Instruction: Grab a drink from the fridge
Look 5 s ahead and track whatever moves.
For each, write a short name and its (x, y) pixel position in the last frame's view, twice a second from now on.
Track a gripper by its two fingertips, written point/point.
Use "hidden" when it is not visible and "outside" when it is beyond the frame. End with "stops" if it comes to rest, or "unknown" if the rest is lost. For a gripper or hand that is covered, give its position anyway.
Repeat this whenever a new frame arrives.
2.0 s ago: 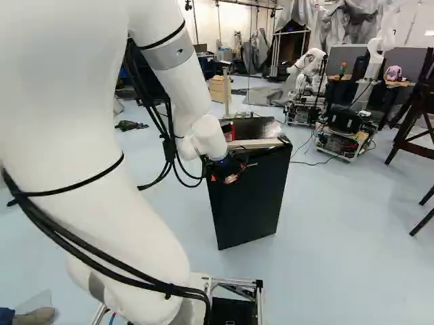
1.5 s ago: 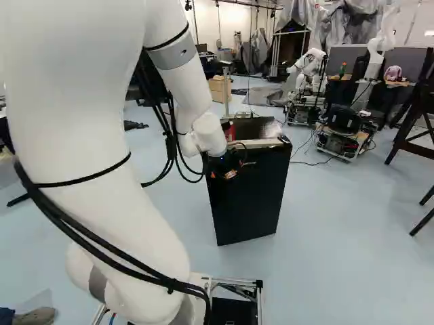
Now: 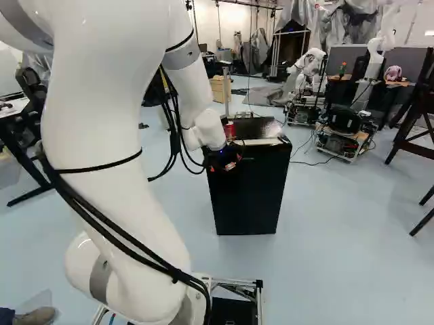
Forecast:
black two-finger gripper: (220, 165)/(242, 159) (218, 165)/(242, 160) (216, 159)/(240, 156) (215, 153)/(240, 151) (215, 146)/(241, 145) (214, 140)/(241, 140) (216, 138)/(243, 139) (218, 139)/(245, 139) (219, 135)/(245, 136) (218, 132)/(243, 133) (216, 129)/(241, 130)

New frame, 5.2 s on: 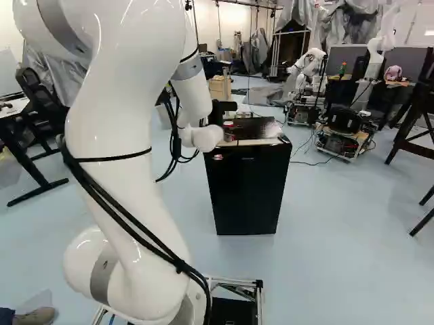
red soda can: (229, 131) (229, 131) (229, 131) (229, 131) (228, 130) (228, 129) (227, 127) (227, 125) (226, 124) (221, 127) (214, 133)
black two-finger gripper: (216, 128)/(241, 129) (217, 130)/(241, 130) (220, 131)/(239, 132) (222, 131)/(236, 132) (222, 130)/(235, 131) (222, 129)/(234, 129) (221, 127)/(234, 128) (220, 125)/(234, 126) (219, 124)/(233, 124) (214, 127)/(228, 128) (207, 133)/(221, 134)

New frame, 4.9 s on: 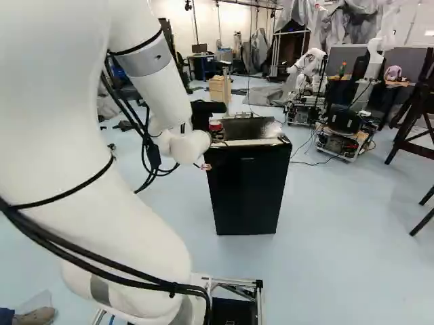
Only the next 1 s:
red soda can: (216, 131) (208, 143) (202, 153)
black two-finger gripper: (209, 131)/(223, 132) (201, 142)/(215, 143) (194, 152)/(210, 153)

